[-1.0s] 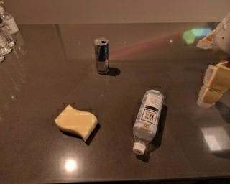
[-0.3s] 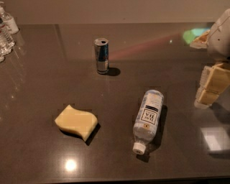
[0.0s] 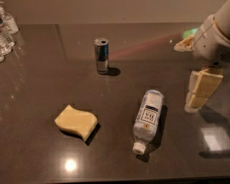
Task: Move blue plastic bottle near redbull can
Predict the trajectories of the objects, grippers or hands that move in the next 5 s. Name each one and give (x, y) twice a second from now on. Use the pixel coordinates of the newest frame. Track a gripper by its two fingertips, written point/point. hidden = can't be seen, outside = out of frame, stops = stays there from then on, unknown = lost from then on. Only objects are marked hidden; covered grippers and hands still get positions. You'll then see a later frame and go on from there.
clear plastic tea bottle with blue label: (148, 119) (148, 119) (148, 119) (148, 119) (148, 119) (148, 119) (148, 119) (149, 111) (146, 99) (141, 87) (136, 76)
robot gripper: (175, 49)/(190, 111) (152, 60)/(178, 119) (132, 73)/(170, 127) (122, 86)/(169, 133) (119, 94)/(171, 135) (124, 99)/(170, 131) (135, 107)/(161, 124) (140, 102)/(162, 117) (141, 91)/(159, 105) (138, 78)/(153, 93) (133, 68)/(146, 82)

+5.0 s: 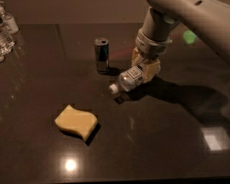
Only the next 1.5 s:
clear plastic tea bottle with blue label: (136, 76) (127, 70) (122, 68) (119, 67)
robot gripper: (133, 68)/(146, 82) (126, 62)/(137, 76) (121, 60)/(131, 74) (118, 59)/(127, 74)

